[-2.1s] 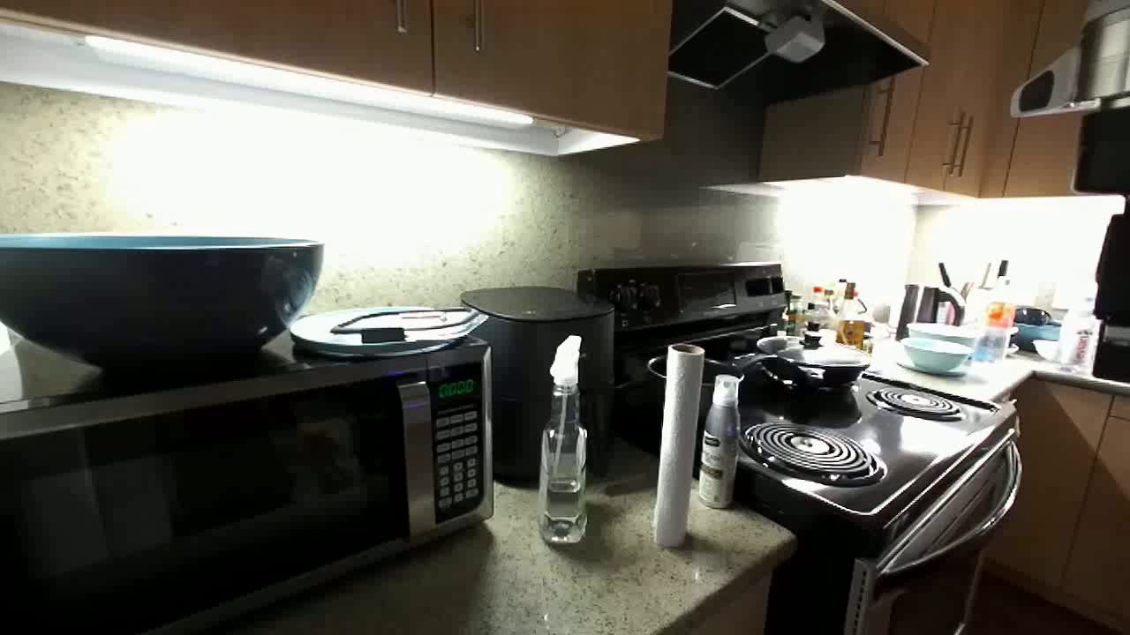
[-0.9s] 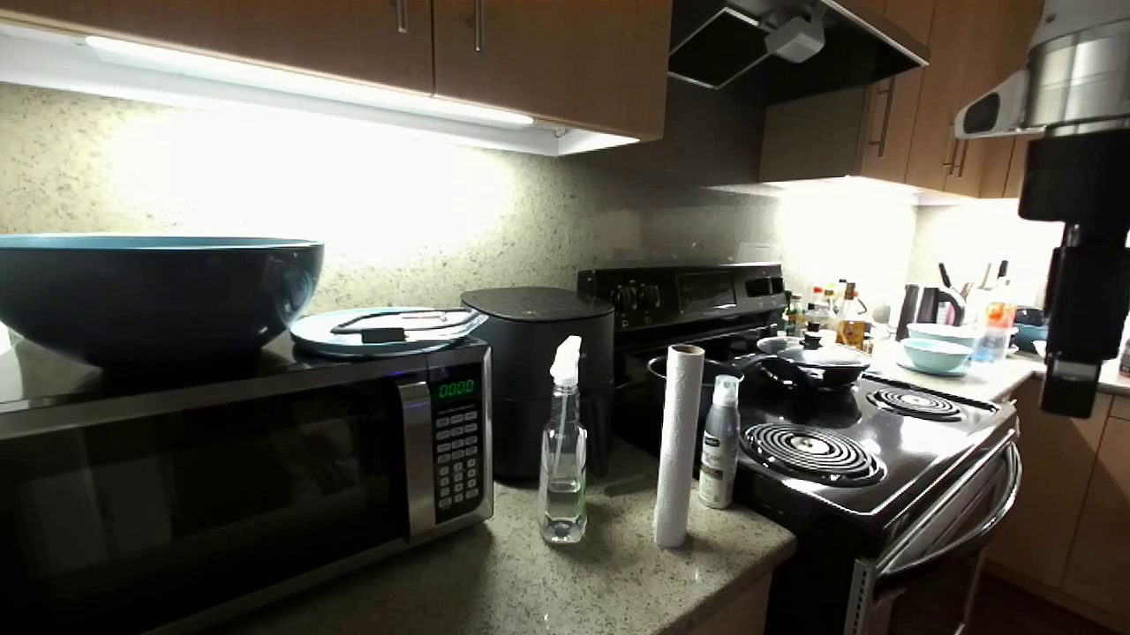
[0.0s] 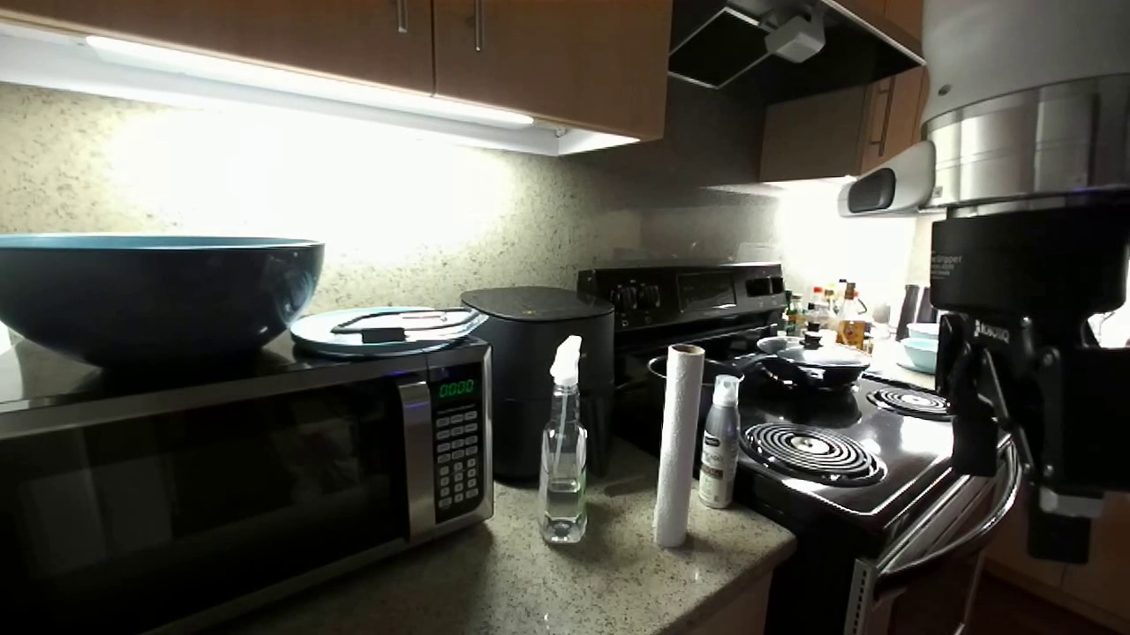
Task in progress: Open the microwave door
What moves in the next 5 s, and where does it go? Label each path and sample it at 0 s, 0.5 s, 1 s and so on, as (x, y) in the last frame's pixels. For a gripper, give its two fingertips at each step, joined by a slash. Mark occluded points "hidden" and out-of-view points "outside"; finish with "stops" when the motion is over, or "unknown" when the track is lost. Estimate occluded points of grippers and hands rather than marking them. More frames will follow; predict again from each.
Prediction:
gripper: (979, 476)/(1049, 552) (837, 483)/(854, 534) (768, 478)/(765, 525) (714, 454)/(689, 493) (644, 465)/(601, 506) (634, 491)/(593, 546) (580, 460)/(521, 497) (491, 467)/(409, 502) (489, 459)/(410, 490) (490, 381)/(419, 396) (488, 383)/(417, 398)

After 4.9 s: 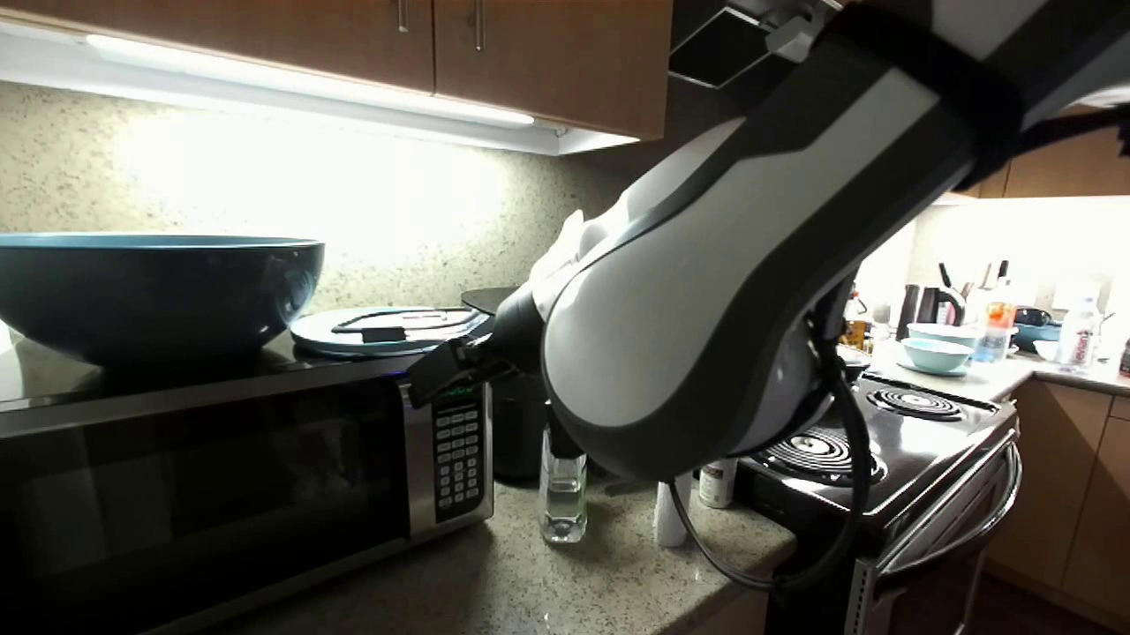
black microwave door: (208, 496) (208, 496) (208, 496) (208, 496) (208, 496) (208, 496) (208, 496) (208, 496) (208, 502) (207, 513) (203, 521)
gripper: (488, 383)/(417, 398) (488, 383)/(417, 398) (475, 361)/(403, 369) (428, 388)/(352, 394) (430, 391)/(355, 399) (440, 431)/(368, 446) (429, 438)/(360, 452) (415, 444)/(375, 452) (411, 445)/(401, 448) (410, 463)/(406, 464) (401, 462)/(397, 463)

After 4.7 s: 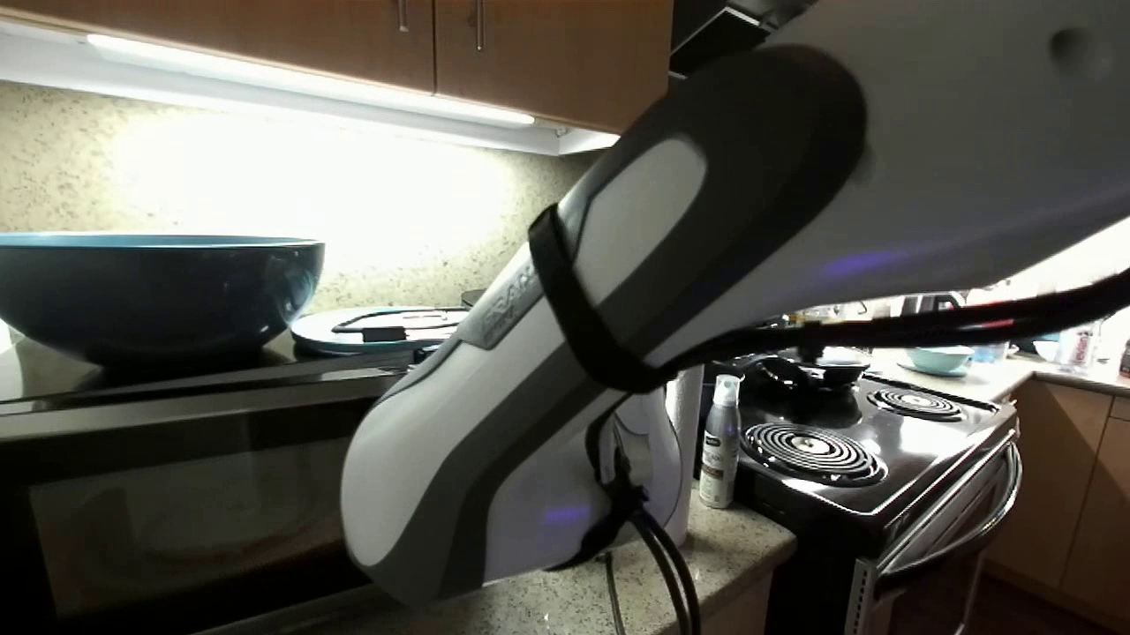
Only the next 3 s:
black microwave door: (207, 517) (201, 523) (196, 530) (191, 536) stops
gripper: (408, 464)/(405, 465) (398, 464)/(394, 465) (399, 475)/(363, 482) (411, 477)/(320, 497) (424, 462)/(317, 482) stops

